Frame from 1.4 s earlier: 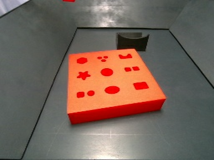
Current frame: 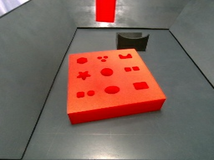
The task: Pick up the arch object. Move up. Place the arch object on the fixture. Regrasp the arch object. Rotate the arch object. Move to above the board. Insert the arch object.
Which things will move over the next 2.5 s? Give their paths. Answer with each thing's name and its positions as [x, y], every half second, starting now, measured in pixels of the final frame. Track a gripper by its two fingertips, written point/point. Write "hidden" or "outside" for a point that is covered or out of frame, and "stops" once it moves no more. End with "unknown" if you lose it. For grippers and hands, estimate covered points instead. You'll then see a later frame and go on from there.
red arch peg: [106, 9] [116, 15] [127, 20] [130, 25] [130, 30] [130, 33]
gripper: outside outside [138, 2]/[123, 2] [138, 18]/[125, 19] [137, 25]/[125, 26] [138, 33]/[127, 33]

